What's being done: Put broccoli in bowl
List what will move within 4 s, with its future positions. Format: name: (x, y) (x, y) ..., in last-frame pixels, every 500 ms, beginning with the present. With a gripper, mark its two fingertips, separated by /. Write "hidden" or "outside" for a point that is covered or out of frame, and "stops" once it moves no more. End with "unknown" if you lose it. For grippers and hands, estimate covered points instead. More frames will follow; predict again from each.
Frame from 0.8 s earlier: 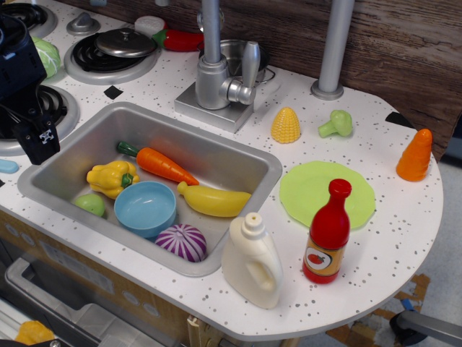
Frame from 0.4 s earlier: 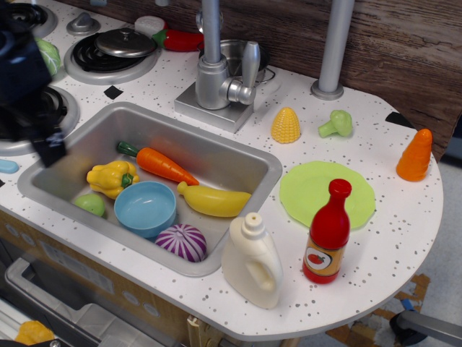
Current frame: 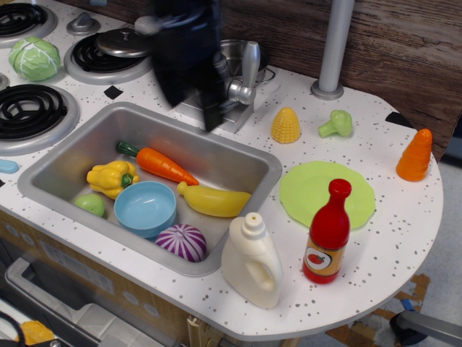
green toy broccoli: (337, 124) (337, 124) (337, 124) (335, 123) (332, 122) (327, 113) (328, 80) (248, 90) (158, 125)
black robot gripper: (173, 105)/(212, 129) (286, 75)/(333, 100) (318, 89)/(360, 110) (315, 103)/(353, 120) (312, 117)/(346, 130) (311, 115)/(338, 128) (313, 81)/(340, 98) (230, 91)/(262, 108) (141, 128)/(173, 144)

